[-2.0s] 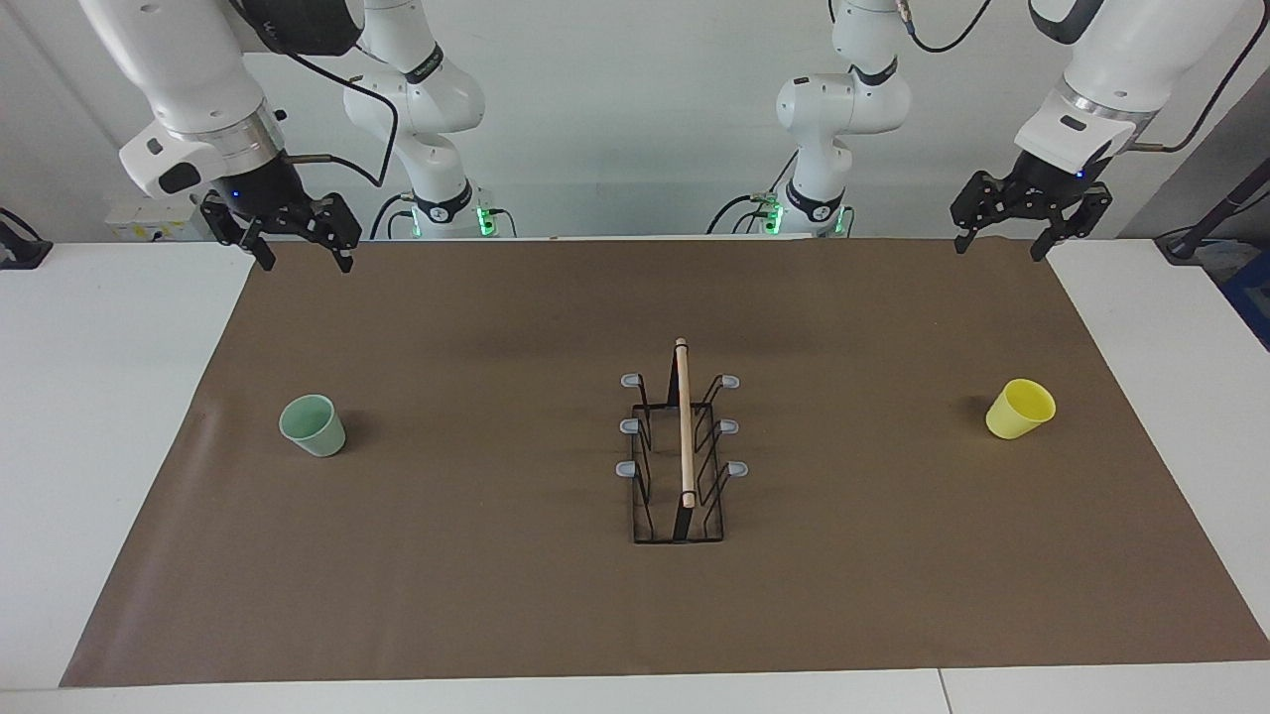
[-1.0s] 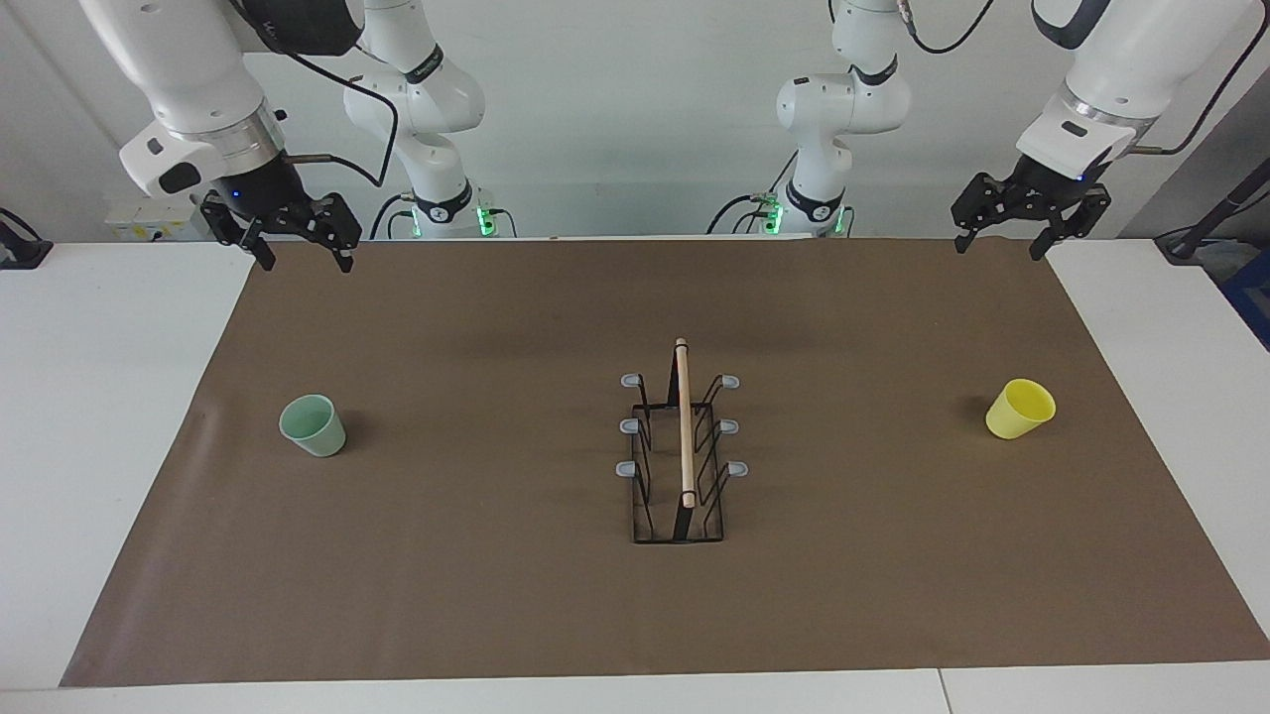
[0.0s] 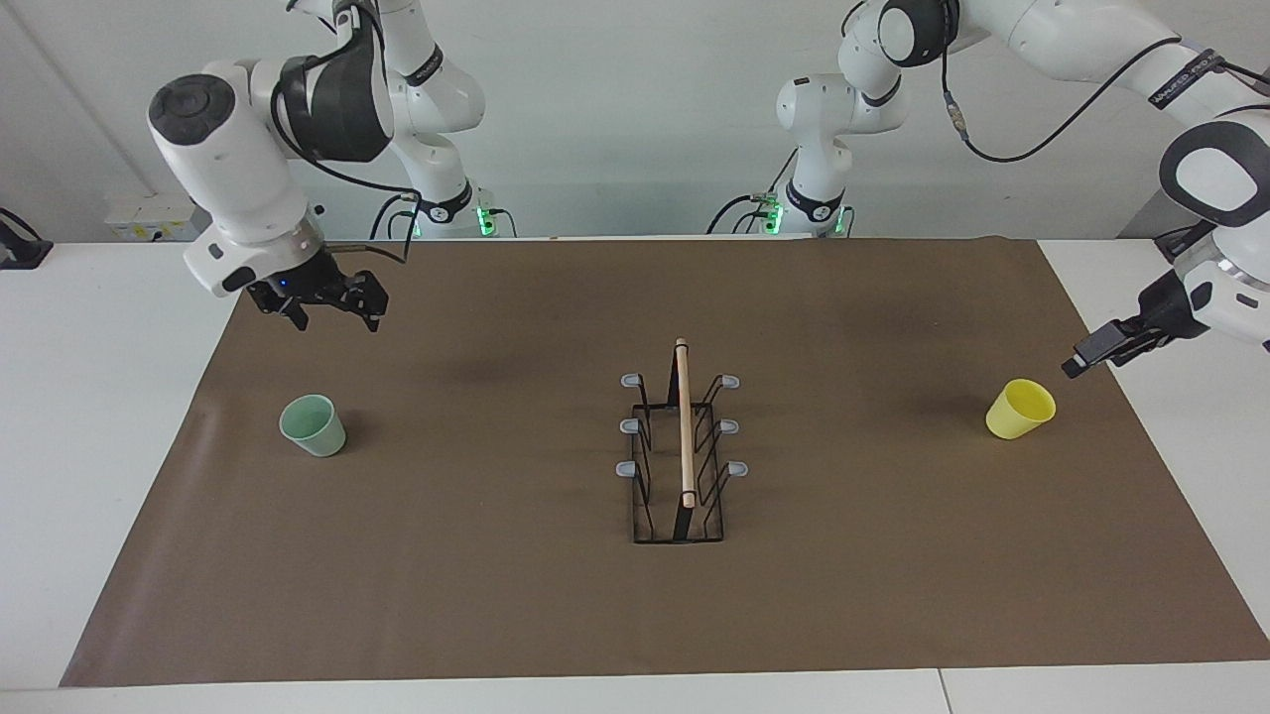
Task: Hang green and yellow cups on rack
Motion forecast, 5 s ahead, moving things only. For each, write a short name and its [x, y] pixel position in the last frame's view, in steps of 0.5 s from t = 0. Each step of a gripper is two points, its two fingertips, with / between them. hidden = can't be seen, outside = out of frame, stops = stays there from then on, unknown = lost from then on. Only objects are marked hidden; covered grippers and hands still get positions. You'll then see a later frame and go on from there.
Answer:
green cup: [312, 424] [312, 424] [312, 424] [312, 424] [312, 424] [311, 424] [307, 426] [304, 425] [309, 416] [340, 395] [380, 381]
yellow cup: [1020, 409] [1020, 409] [1020, 409] [1020, 409] [1020, 409] [1020, 409] [1020, 409] [1020, 409] [1023, 409] [1033, 411] [1048, 410]
robot's left gripper: [1072, 371]/[1115, 361] [1092, 383]/[1108, 361] [1092, 394]/[1084, 358] [1079, 391]/[1048, 350] [1086, 399]/[1039, 363] [1057, 404]/[1009, 372] [1039, 419]/[989, 391] [1037, 428]/[986, 401] [1032, 439]/[980, 412] [1033, 439]/[994, 420] [1065, 440]/[1022, 419]
robot's right gripper: [306, 325]/[372, 326] [308, 382]/[374, 368] [310, 408]/[358, 371] [344, 442]/[359, 394] [343, 455]/[348, 404] [335, 450]/[342, 401] [308, 460]/[315, 411] [305, 455]/[310, 418] [308, 444]/[320, 409] [315, 417]/[340, 384] [371, 396]/[405, 366]

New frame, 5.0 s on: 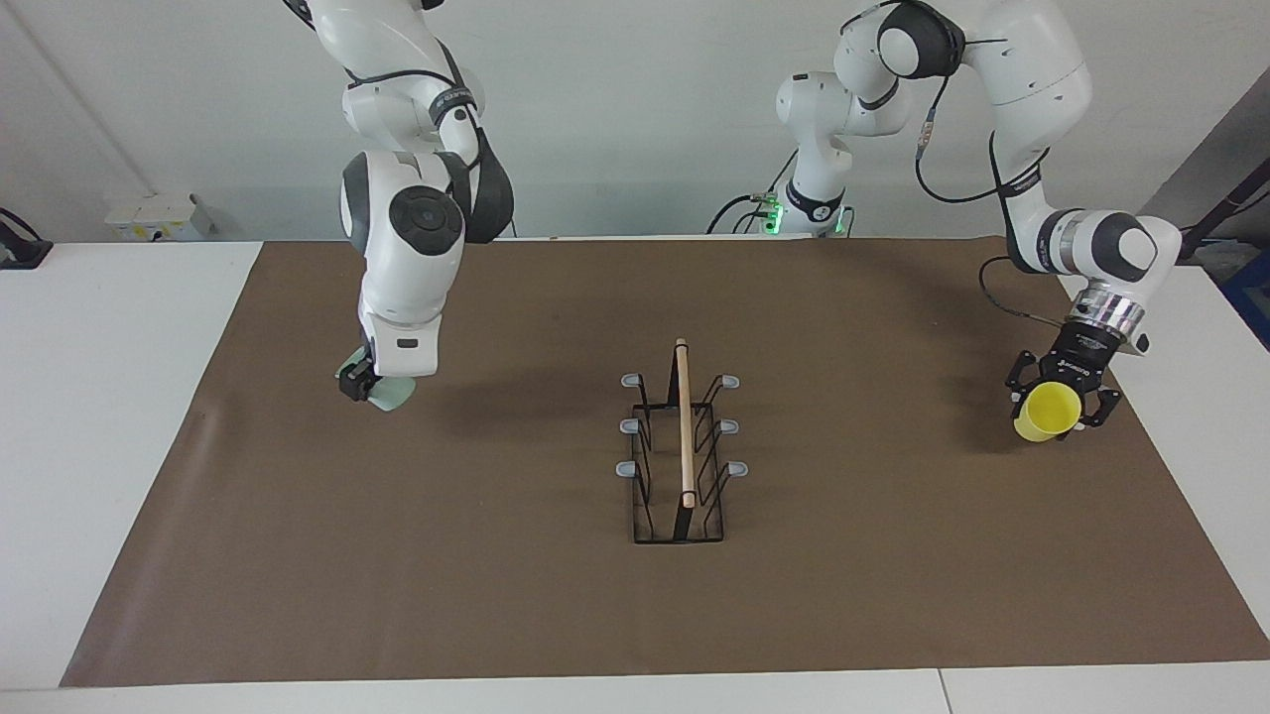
green cup: [377, 381] [457, 374] [501, 360] [560, 332] [602, 327] [621, 348] [625, 364] [634, 387] stops
yellow cup: [1048, 411] [1059, 389] [1035, 378] [981, 382] [954, 389] [947, 393] [936, 393] [881, 372] [866, 365] [831, 340] [791, 348]
robot's left gripper: [1063, 440]/[1021, 420] [1077, 419]/[1034, 395] [1037, 410]/[1005, 382] [981, 414]/[967, 384] [954, 423]/[950, 392] [955, 425]/[952, 392] [938, 421]/[937, 390] [885, 401]/[888, 371] [877, 377]/[876, 351] [851, 347]/[855, 323] [798, 375]/[807, 349]
robot's right gripper: [369, 395]/[402, 365] [448, 393]/[487, 361] [494, 383]/[530, 342] [540, 354]/[565, 307] [607, 358]/[630, 314] [619, 372]/[640, 328] [620, 389]/[640, 347] [614, 399]/[640, 349] [560, 402]/[600, 352] [424, 423]/[468, 380] [312, 426]/[355, 384]

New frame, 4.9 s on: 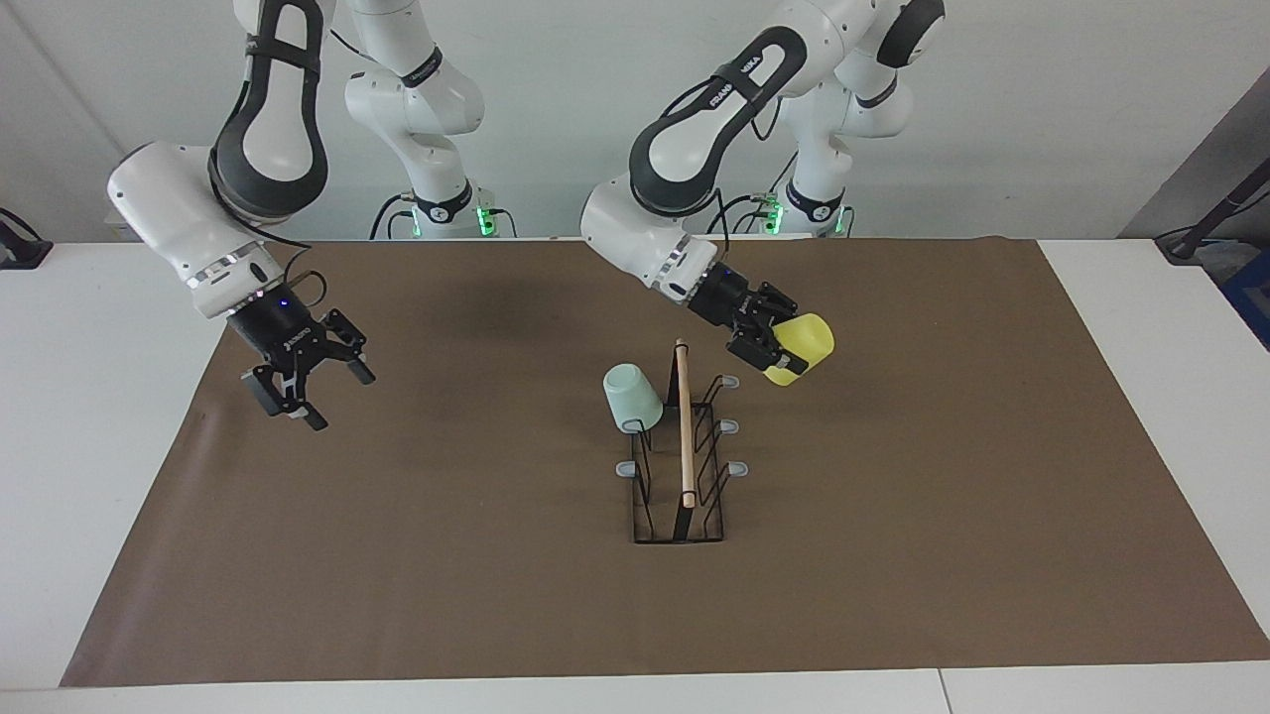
yellow cup: [798, 347] [757, 353] [744, 361] [740, 359] [736, 364] [724, 384] stops
robot's left gripper: [809, 370]/[818, 344] [765, 375]/[779, 350] [750, 383]/[767, 358] [746, 381]/[762, 357] [744, 381]/[760, 357] [740, 381]/[758, 355] [734, 380]/[755, 349] [740, 374]/[758, 340] [761, 378]/[784, 338] [777, 392]/[813, 352] [781, 389]/[832, 360]
robot's right gripper: [326, 427]/[370, 385] [278, 423]/[333, 380] [258, 391]/[333, 368] [245, 329]/[319, 327] [193, 240]/[265, 246] [235, 206]/[307, 210] [234, 228]/[307, 230] [275, 248]/[345, 245] [287, 251]/[356, 248] [265, 206]/[338, 203] [260, 191]/[333, 187]

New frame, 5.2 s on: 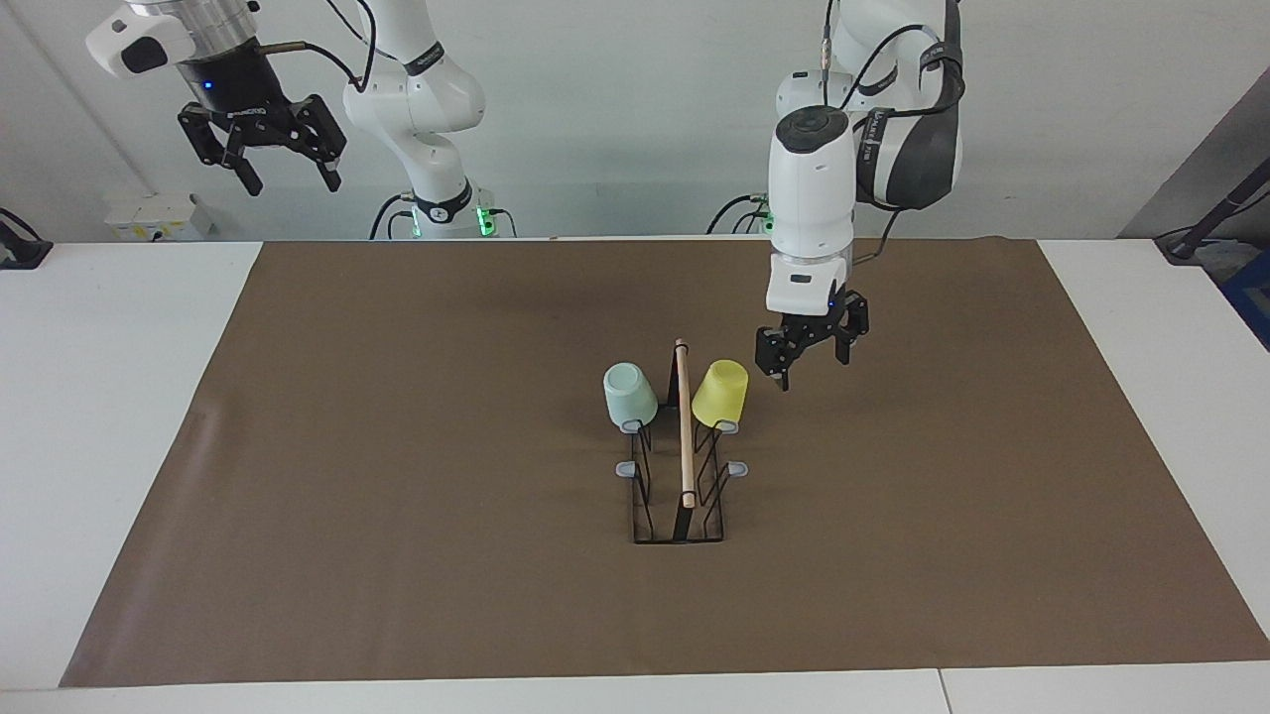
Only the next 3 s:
robot's left gripper: [785, 386]/[840, 362] [819, 356]/[881, 346] [861, 317]/[925, 318] [899, 272]/[967, 279] [915, 246]/[984, 254] [921, 246]/[990, 254] [942, 246]/[1011, 253]
robot's right gripper: [260, 191]/[333, 187] [260, 191]/[333, 187] [260, 191]/[333, 187] [254, 191]/[328, 189] [248, 223]/[321, 225] stops

